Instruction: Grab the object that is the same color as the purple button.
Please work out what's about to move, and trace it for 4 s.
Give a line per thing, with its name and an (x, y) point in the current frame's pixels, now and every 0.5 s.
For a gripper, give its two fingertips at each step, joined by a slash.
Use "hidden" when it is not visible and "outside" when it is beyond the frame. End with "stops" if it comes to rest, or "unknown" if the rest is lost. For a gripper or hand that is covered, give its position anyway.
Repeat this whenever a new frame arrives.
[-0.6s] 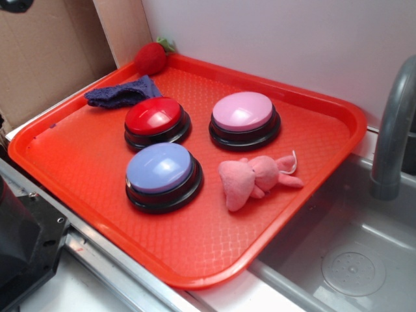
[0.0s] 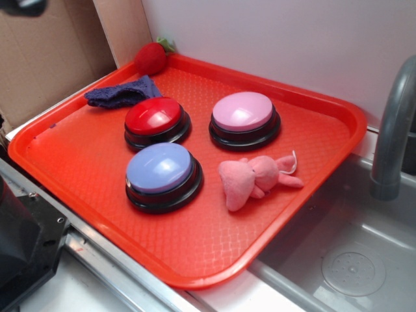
dark purple cloth: (124, 93) (124, 93) (124, 93) (124, 93) (124, 94) (124, 94) (121, 91) (128, 79) (133, 65)
robot's right gripper: outside/(38, 15) (46, 27)/(101, 10) (94, 61)/(137, 38) (113, 96)/(147, 74) (123, 106)/(152, 83) (131, 102)/(149, 87) (131, 98)/(142, 90) (125, 72)/(136, 67) (127, 46)/(140, 44)

